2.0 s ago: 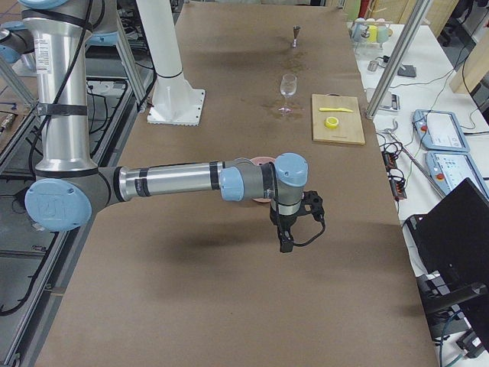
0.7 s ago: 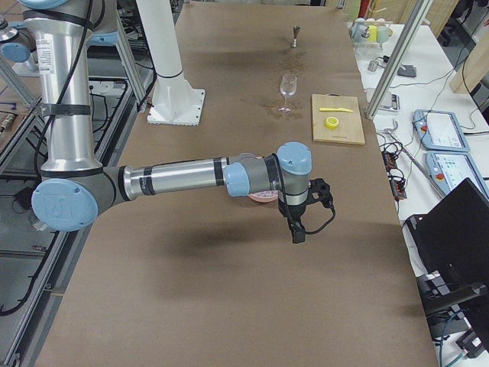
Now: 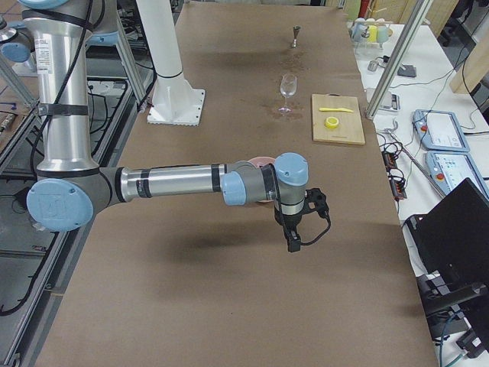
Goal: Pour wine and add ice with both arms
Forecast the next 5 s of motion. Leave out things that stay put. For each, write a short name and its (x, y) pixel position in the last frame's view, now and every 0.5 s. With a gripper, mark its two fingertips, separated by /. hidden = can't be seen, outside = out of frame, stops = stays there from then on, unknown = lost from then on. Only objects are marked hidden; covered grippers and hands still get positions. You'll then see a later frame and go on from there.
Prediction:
robot's left gripper: outside outside outside outside outside (295, 0)/(299, 7) (292, 7)/(297, 14) (292, 16)/(298, 24) (295, 25)/(302, 32) stops

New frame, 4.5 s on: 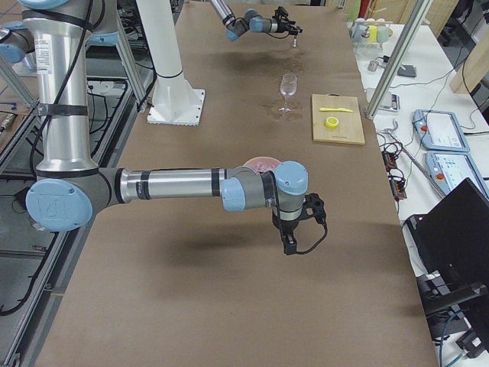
steel jigger: (295, 37) (295, 37) (295, 37) (295, 37) (295, 37) (295, 37) (295, 36) (296, 36) (298, 35) (294, 41) (290, 48)
robot's left gripper: (295, 26)/(301, 33) (294, 27)/(301, 35) (295, 30)/(301, 38) (294, 34)/(300, 41) (297, 37)/(299, 40) (297, 37)/(299, 40) (297, 37)/(298, 39) (297, 37)/(299, 39) (300, 36)/(301, 38) (302, 42)/(302, 45) (300, 53)/(298, 55)

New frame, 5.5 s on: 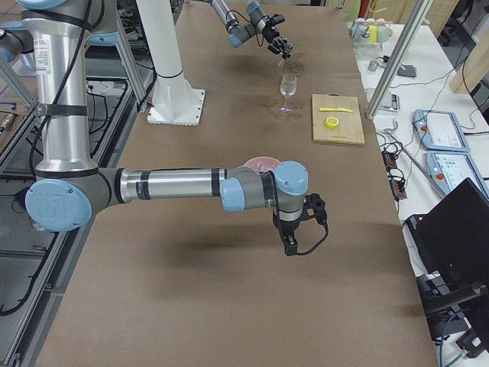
steel jigger: (285, 55) (282, 57) (278, 60) (279, 62) (282, 63) (283, 64) (283, 65) (283, 66) (284, 66) stops
robot's left gripper: (290, 59)/(286, 61) (281, 65)/(276, 66) (280, 70)/(275, 72) (282, 73)/(277, 74) (285, 73)/(280, 75) (284, 73)/(280, 75) (284, 74)/(280, 75) (285, 74)/(280, 75) (285, 73)/(280, 75) stops

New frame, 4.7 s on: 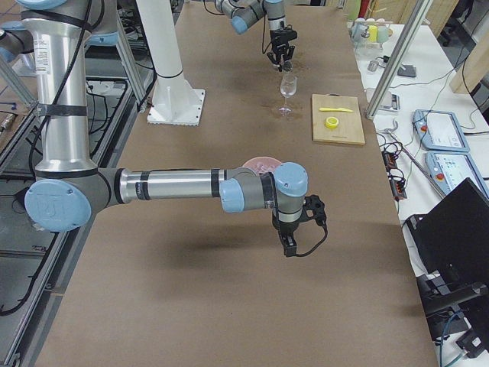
steel jigger: (285, 66) (288, 63) (288, 64) (287, 65) (286, 65) (284, 66) (283, 66) (282, 66) (281, 66) (286, 59) (290, 49)
robot's left gripper: (285, 72)/(280, 74) (288, 69)/(284, 71) (289, 68)/(284, 70) (287, 70)/(283, 73) (288, 69)/(283, 71) (287, 70)/(282, 73) (286, 70)/(281, 73) (286, 69)/(281, 72) (285, 70)/(280, 73) (287, 68)/(283, 70) (291, 56)/(287, 58)

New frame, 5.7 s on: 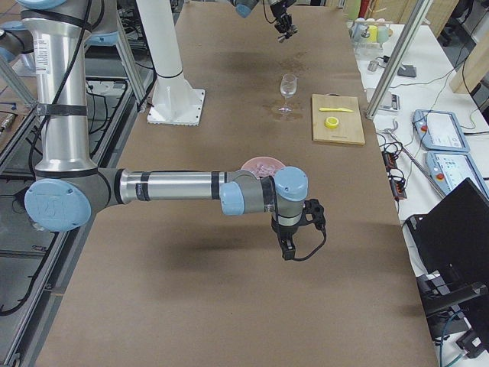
steel jigger: (287, 35) (290, 24) (293, 13) (296, 9) (296, 15) (294, 22) (291, 29) stops
robot's left gripper: (290, 40)/(287, 42) (294, 23)/(293, 25) (297, 9)/(298, 11) (297, 8)/(299, 10) (298, 18)/(300, 20) (294, 25)/(296, 27) (293, 30)/(295, 32) (290, 29)/(296, 34) (289, 28)/(296, 34) (289, 25)/(295, 33) (284, 22)/(287, 31)

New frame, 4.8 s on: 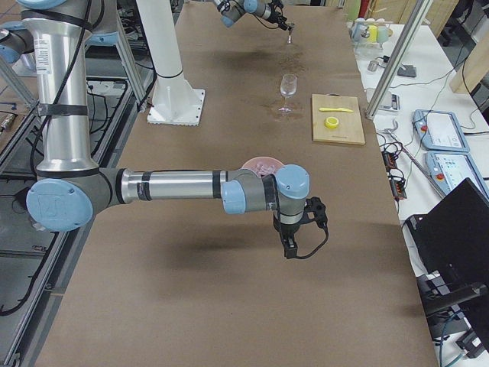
clear ice cube: hidden hidden hidden hidden hidden (267, 181) (267, 181) (267, 181) (267, 181) (270, 175) (274, 168)
robot's left gripper: (286, 23)/(290, 32) (283, 19)/(285, 27) (283, 4)/(282, 13) outside/(275, 4) outside stops
robot's right gripper: (281, 230)/(288, 255) (282, 229)/(289, 254) (282, 229)/(288, 254) (281, 229)/(288, 255) (282, 224)/(290, 248) (287, 185)/(291, 208) (278, 161)/(278, 179) (268, 166)/(269, 182) (266, 172)/(267, 182) (265, 178)/(267, 186) (267, 178)/(268, 183)

